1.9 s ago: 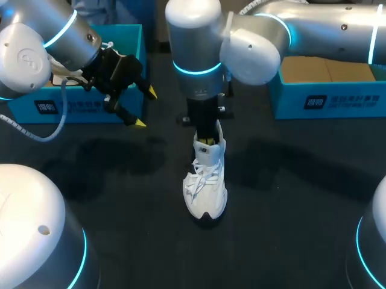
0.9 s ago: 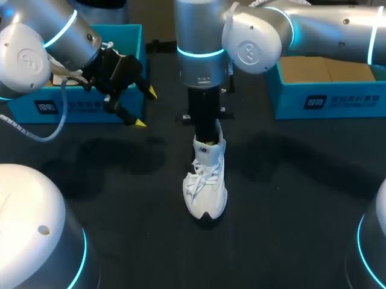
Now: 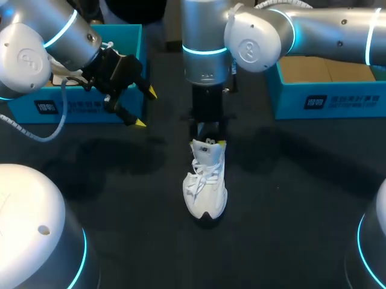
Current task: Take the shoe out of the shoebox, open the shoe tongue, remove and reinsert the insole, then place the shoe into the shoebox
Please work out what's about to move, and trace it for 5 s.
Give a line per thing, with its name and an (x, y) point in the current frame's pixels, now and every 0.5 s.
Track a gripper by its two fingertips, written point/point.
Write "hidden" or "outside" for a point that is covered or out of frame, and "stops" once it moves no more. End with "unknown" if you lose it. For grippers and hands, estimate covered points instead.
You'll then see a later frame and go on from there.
robot's right gripper: (199, 150)/(217, 149) (192, 148)/(224, 147) (193, 152)/(225, 152) (192, 149)/(224, 149) (193, 142)/(226, 141) (187, 140)/(222, 139) (189, 155)/(208, 156) (198, 166)/(211, 168) (204, 161)/(212, 162) (206, 157)/(213, 158) (208, 148)/(217, 148)

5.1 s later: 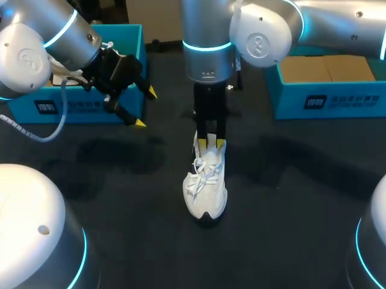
white sneaker: (206, 170) (206, 170) (206, 170) (206, 170) (206, 170) (206, 170) (206, 170) (206, 170) (206, 170) (209, 169) (211, 155)
robot's right gripper: (207, 147)/(216, 147) (208, 147)/(217, 147) (207, 144)/(217, 143) (193, 131)/(219, 119) (194, 133)/(216, 111) (202, 117)/(210, 91) (212, 127)/(215, 102) (213, 134)/(216, 109) (213, 133)/(216, 113) (214, 126)/(215, 122) (213, 114)/(213, 110)

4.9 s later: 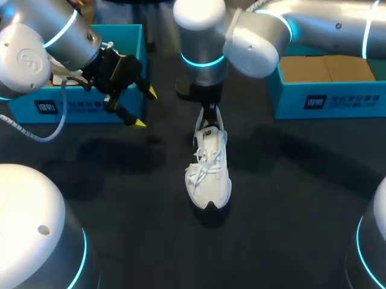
white sneaker: (209, 161) (222, 129) (232, 104) (233, 93) (256, 80) (314, 62) (351, 56) (358, 54) (366, 54) (372, 55) (375, 56)
robot's right gripper: (213, 119)/(214, 115) (220, 84)/(220, 80) (226, 46)/(226, 42) (223, 43)/(223, 39) (241, 30)/(241, 26) (290, 16)/(288, 12) (334, 18)/(333, 15) (337, 19)/(336, 16) (354, 24)/(353, 20) (377, 22)/(376, 18) outside

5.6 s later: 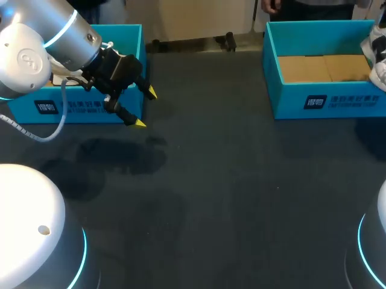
white sneaker: (378, 57) (371, 57) (358, 49) (352, 31) (351, 27) (346, 27) (347, 29) (343, 50) (337, 60) (335, 64) (336, 67)
robot's right gripper: (383, 27)/(383, 24) outside outside outside outside outside outside outside outside (385, 60)/outside (385, 63)/outside

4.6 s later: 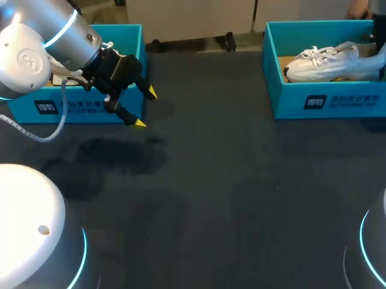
white sneaker: (335, 65) (336, 67) (337, 73) (339, 76) stops
robot's left gripper: (153, 100)/(143, 125) (153, 100)/(143, 125) (153, 100)/(143, 125) (153, 100)/(143, 125) (153, 100)/(143, 125) (153, 100)/(143, 125) (153, 100)/(143, 125) (153, 100)/(143, 125) (153, 100)/(143, 125) (150, 96)/(141, 122) (135, 76)/(123, 102)
robot's right gripper: (385, 61)/outside (385, 64)/outside (385, 71)/outside (385, 78)/outside (384, 84)/outside (381, 85)/outside (377, 74)/outside (363, 60)/outside (351, 63)/(384, 58) (347, 66)/(380, 62) (348, 66)/(381, 62)

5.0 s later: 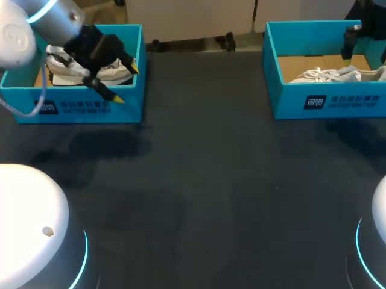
robot's left gripper: (135, 76)/(123, 102) (121, 56)/(97, 77) (121, 54)/(94, 71) (102, 47)/(72, 54) (75, 37)/(48, 34) (70, 39)/(43, 34) (61, 40)/(34, 35) (63, 44)/(36, 40) (60, 50)/(36, 48) (61, 56)/(36, 54) (63, 62)/(39, 61)

